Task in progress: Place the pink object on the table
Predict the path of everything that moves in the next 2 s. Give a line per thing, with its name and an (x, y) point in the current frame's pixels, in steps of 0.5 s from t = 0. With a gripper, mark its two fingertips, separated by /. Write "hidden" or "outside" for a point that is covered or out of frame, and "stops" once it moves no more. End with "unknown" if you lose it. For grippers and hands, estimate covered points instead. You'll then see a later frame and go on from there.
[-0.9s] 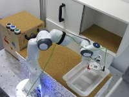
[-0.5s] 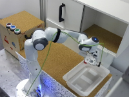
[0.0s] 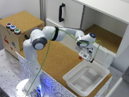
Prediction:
pink block: (81, 58) (75, 58) (68, 60) hidden hidden
gripper: (84, 56)/(81, 55) (78, 57)/(76, 55) (71, 59)/(68, 58) (68, 59)/(66, 58) (70, 60)/(67, 58)

